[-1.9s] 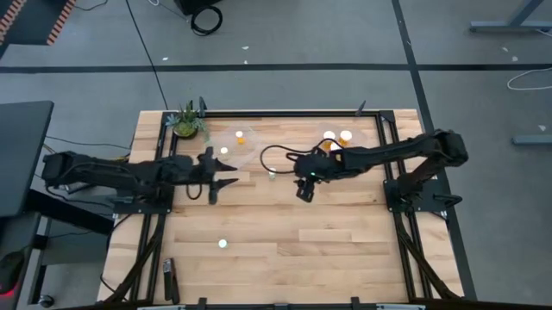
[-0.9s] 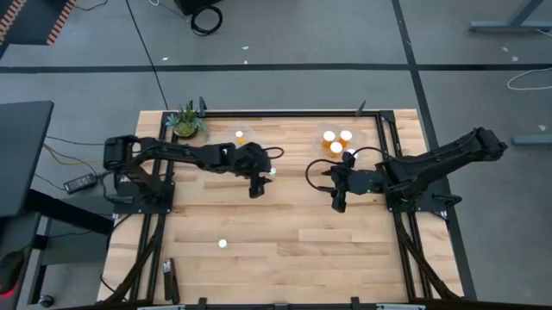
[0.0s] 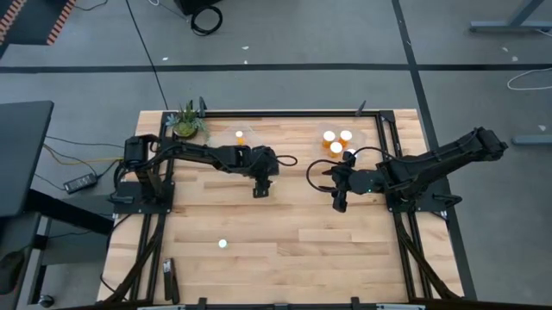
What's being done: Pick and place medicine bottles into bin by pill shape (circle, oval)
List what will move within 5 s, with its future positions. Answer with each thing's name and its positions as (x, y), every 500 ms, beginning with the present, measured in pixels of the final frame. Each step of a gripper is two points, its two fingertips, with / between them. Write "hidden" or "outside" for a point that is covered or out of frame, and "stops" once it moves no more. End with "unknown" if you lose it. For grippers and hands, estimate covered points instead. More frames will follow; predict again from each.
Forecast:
small clear pill bottle with white cap: hidden (275, 191) (275, 191) (275, 191) (275, 191) (274, 190) (272, 186) (270, 182) (268, 179) hidden hidden
robot's left gripper: (272, 169)/(272, 182) (268, 172)/(265, 183) (270, 175)/(266, 185) (283, 180)/(278, 187) (283, 184)/(277, 193) (278, 186)/(271, 195) (276, 187)/(270, 195) (274, 186)/(271, 190) (264, 175)/(262, 180) (259, 164)/(258, 170) (246, 150)/(246, 156)
robot's right gripper: (319, 187)/(322, 174) (318, 187)/(322, 174) (318, 185)/(322, 173) (317, 182)/(322, 170) (315, 185)/(320, 173) (314, 185)/(319, 173) (314, 185)/(319, 173) (315, 185)/(319, 173) (318, 185)/(322, 173) (326, 185)/(330, 174) (335, 195)/(336, 184)

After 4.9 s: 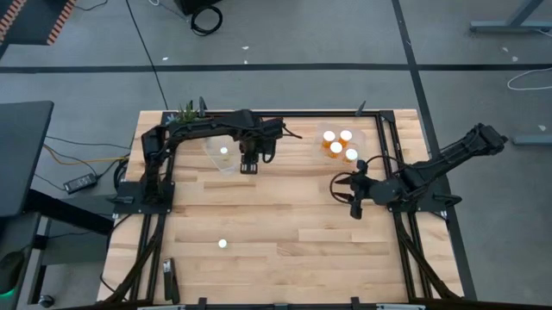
robot's left gripper: (252, 155)/(252, 161) (238, 141)/(237, 147) (235, 136)/(234, 143) (235, 142)/(233, 147) (234, 138)/(230, 143) (234, 141)/(230, 146) (231, 148)/(227, 152) (230, 149)/(225, 153) (232, 149)/(225, 156) (230, 147)/(223, 154) (230, 144)/(223, 152)
robot's right gripper: (333, 193)/(334, 182) (337, 201)/(338, 190) (348, 205)/(345, 194) (356, 210)/(352, 199) stops

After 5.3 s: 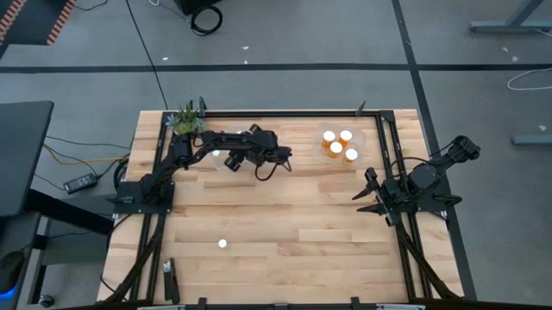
robot's left gripper: (237, 140)/(231, 148) (260, 133)/(257, 142) (271, 148)/(271, 157) (272, 172)/(272, 178) (261, 186)/(261, 190) (243, 195)/(243, 199) (230, 216)/(231, 224) (226, 228)/(228, 240) (221, 237)/(224, 251) stops
robot's right gripper: (357, 211)/(352, 200) (357, 200)/(353, 189) (352, 184)/(352, 174) (352, 187)/(351, 179) (346, 189)/(345, 186) (341, 175)/(341, 173) (341, 170)/(341, 169) stops

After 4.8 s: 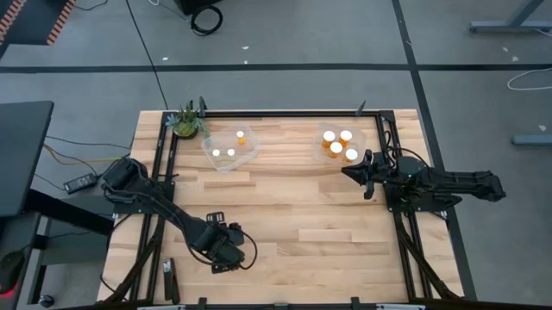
robot's left gripper: (223, 236)/(225, 250) (223, 236)/(225, 250) (226, 241)/(227, 250) (225, 244)/(226, 251) (227, 221)/(228, 228) (234, 193)/(235, 200) (238, 166)/(239, 172) (236, 145)/(238, 150) (241, 144)/(244, 149) stops

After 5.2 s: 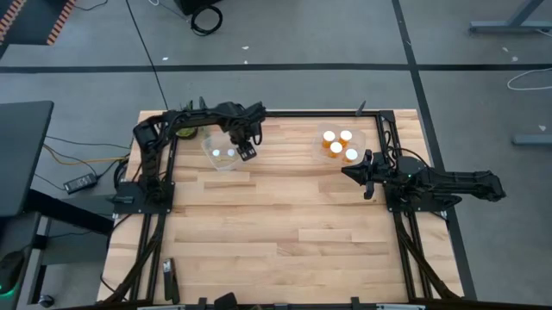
robot's left gripper: (242, 144)/(246, 152) (247, 134)/(251, 143) (263, 118)/(266, 129) (280, 137)/(282, 146) (271, 144)/(271, 157) (222, 173)/(219, 185) (205, 192)/(199, 204) (212, 201)/(206, 211) stops

